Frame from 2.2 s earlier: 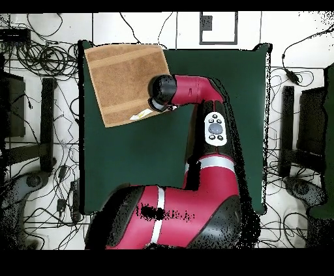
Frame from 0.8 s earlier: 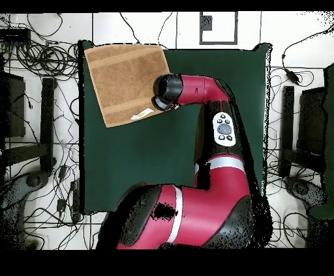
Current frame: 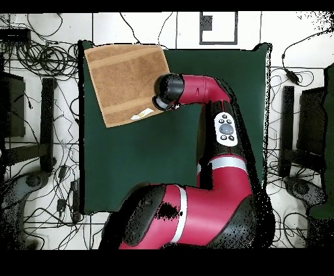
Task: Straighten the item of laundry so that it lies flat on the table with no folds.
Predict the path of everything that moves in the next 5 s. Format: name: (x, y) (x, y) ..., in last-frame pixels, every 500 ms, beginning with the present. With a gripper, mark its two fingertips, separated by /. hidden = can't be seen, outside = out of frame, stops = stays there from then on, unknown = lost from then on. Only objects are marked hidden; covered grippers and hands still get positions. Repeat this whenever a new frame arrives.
gripper: (173, 101)/(173, 101) (173, 100)/(174, 101) (172, 100)/(174, 101) (172, 100)/(174, 101) (172, 100)/(174, 101) (172, 101)/(174, 102) (172, 101)/(174, 102) (172, 102)/(174, 104) (171, 116)/(175, 119) (167, 117)/(175, 123) (168, 115)/(175, 122)

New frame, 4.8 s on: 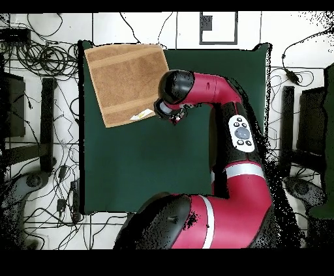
gripper: (168, 116)/(175, 122) (172, 117)/(172, 117) (174, 113)/(174, 113) (172, 111)/(178, 118) stops

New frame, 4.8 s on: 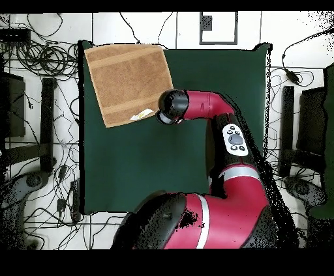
gripper: (171, 112)/(178, 118) (171, 112)/(178, 118) (171, 112)/(178, 118) (171, 112)/(178, 118) (169, 114)/(176, 120) (157, 127)/(164, 133) (152, 125)/(159, 130) (152, 115)/(160, 121) stops

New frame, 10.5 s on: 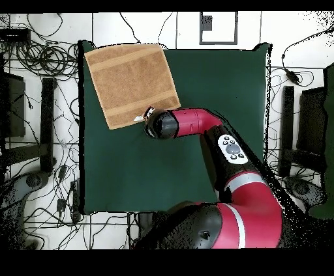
gripper: (158, 116)/(158, 116) (158, 116)/(158, 116) (158, 116)/(158, 116) (151, 113)/(159, 116) (151, 113)/(159, 116) (151, 112)/(159, 116) (151, 112)/(160, 114) stops

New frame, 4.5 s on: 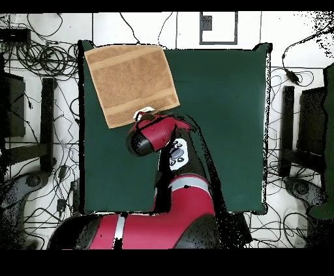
gripper: (152, 110)/(160, 112) (152, 110)/(161, 112) (152, 109)/(161, 112) (153, 108)/(161, 112) (154, 106)/(162, 111) (154, 107)/(162, 112) (156, 110)/(164, 116) (160, 117)/(168, 123) (166, 130)/(173, 136) (166, 129)/(173, 135) (166, 128)/(174, 133)

